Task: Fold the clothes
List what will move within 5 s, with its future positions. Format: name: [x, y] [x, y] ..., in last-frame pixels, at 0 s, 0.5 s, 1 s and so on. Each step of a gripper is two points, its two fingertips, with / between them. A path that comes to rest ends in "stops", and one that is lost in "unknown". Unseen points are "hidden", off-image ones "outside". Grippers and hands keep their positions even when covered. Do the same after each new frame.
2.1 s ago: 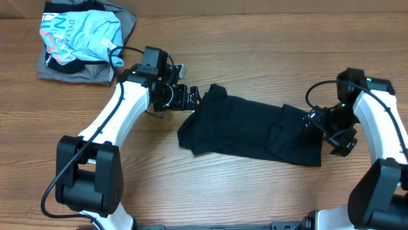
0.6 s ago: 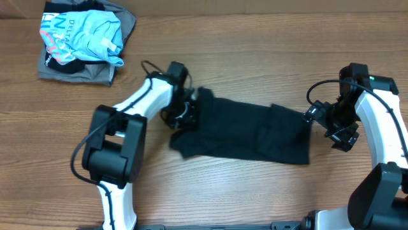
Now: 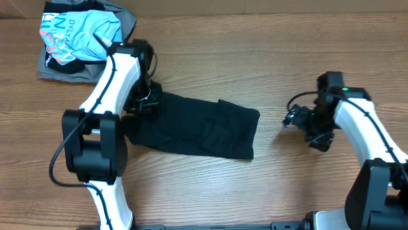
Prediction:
black garment with white tag: [190, 125] [212, 126] [221, 130] stops
robot's left gripper: [146, 116]/[147, 116] [191, 107]/[191, 107] [222, 125]/[222, 125] [224, 129]/[240, 133] [225, 120]/[252, 127] [159, 96]/[192, 92] [195, 130]/[222, 128] [220, 141]/[241, 143] [240, 151]/[257, 154] [192, 117]/[220, 118] [126, 124]/[155, 107]
robot's right gripper: [284, 128]/[309, 145] [264, 132]/[289, 147] [261, 135]/[286, 150] [261, 135]/[286, 150] [275, 129]/[300, 147] [279, 112]/[305, 130] [276, 113]/[302, 130] [276, 114]/[302, 131] [282, 113]/[306, 131] [287, 96]/[308, 117] [233, 109]/[263, 118]

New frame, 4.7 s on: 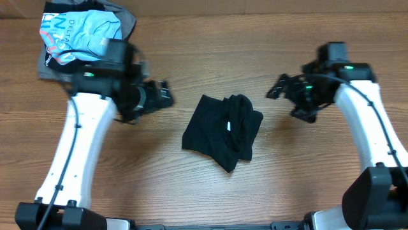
black garment with white tag: [222, 130] [222, 130] [222, 130] [222, 130] [222, 130] [222, 130] [222, 130] [222, 131] [228, 131] [237, 130] [239, 130]
robot's left gripper: [146, 114]/[176, 102] [127, 129]/[156, 112] [130, 127]/[159, 112] [130, 128]/[159, 112] [130, 127]/[159, 112] [130, 126]/[159, 111] [131, 129]/[159, 114] stops
robot's right gripper: [267, 97]/[291, 113] [227, 113]/[256, 121] [230, 116]/[254, 122] [233, 120]/[247, 123] [261, 125]/[261, 125] [267, 119]/[272, 120] [237, 113]/[248, 114] [240, 117]/[241, 117] [257, 124]/[257, 124] [270, 129]/[277, 130] [294, 145]/[300, 146]

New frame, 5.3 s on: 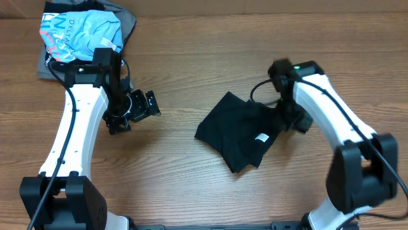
black garment with white tag: [239, 130] [239, 130] [243, 131] [249, 132] [249, 132] [249, 132] [248, 133] [248, 133] [246, 136] stops
robot's left gripper: [131, 129]/[160, 114] [131, 129]/[160, 114] [131, 129]/[160, 114] [131, 129]/[160, 114] [131, 128]/[160, 113] [131, 127]/[160, 113] [131, 128]/[160, 113] [131, 128]/[160, 113] [131, 127]/[160, 113] [136, 120]/[164, 107] [198, 103]/[222, 103]
robot's right gripper: [286, 125]/[300, 130] [267, 118]/[279, 122] [288, 134]/[288, 134] [290, 148]/[322, 157] [265, 92]/[290, 107] [247, 119]/[253, 121] [269, 148]/[278, 151] [279, 148]/[283, 149] [263, 172]/[266, 173] [272, 165]/[290, 171] [268, 147]/[300, 161]

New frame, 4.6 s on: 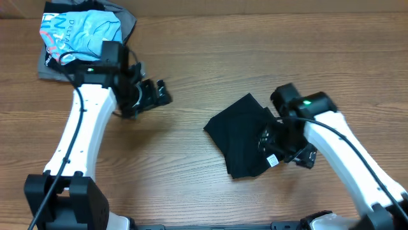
black garment with white tag: [246, 137] [249, 139] [252, 141] [254, 143] [229, 109] [175, 76] [140, 41] [113, 27] [96, 26] [89, 27] [87, 28]
robot's left gripper: [144, 111]/[172, 100] [204, 105]/[227, 106] [219, 123]/[238, 126] [233, 141]/[233, 141] [200, 111]/[200, 111] [151, 78]/[151, 78] [119, 33]/[119, 33] [91, 17]/[92, 17] [62, 23]/[65, 22] [33, 41]/[62, 29] outside
robot's right gripper: [266, 152]/[297, 165] [268, 147]/[300, 161] [268, 147]/[300, 161] [268, 147]/[300, 161] [268, 148]/[301, 162] [270, 152]/[303, 166] [273, 156]/[307, 169] [274, 157]/[308, 170] [275, 161]/[310, 174] [277, 163]/[312, 177] [275, 160]/[309, 173]

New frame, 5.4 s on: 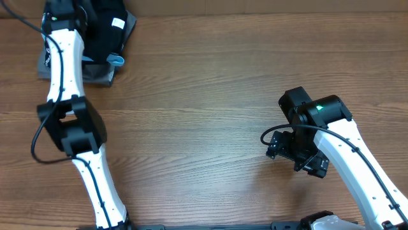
robot's left gripper: [82, 15]/[84, 14] [73, 24]/[100, 14] outside [74, 52]/[112, 43] [101, 83]/[145, 85] [98, 142]/[140, 145] [103, 147]/[143, 149] [104, 154]/[143, 155] stops
robot's right gripper: [275, 160]/[309, 173] [276, 158]/[309, 173] [289, 148]/[322, 168] [314, 178]/[343, 195] [320, 181]/[349, 198] [323, 177]/[351, 196] [324, 177]/[351, 196] [327, 176]/[354, 196] [325, 130]/[350, 144] [304, 124]/[330, 127] [288, 131]/[319, 129]

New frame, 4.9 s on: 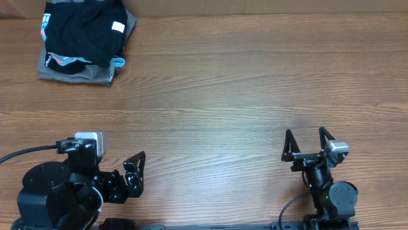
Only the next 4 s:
robot's left gripper: [104, 154]/[143, 155] [104, 154]/[143, 155] [105, 160]/[144, 160] [111, 145]/[148, 149] [122, 131]/[154, 135] [115, 137]/[145, 135] stops

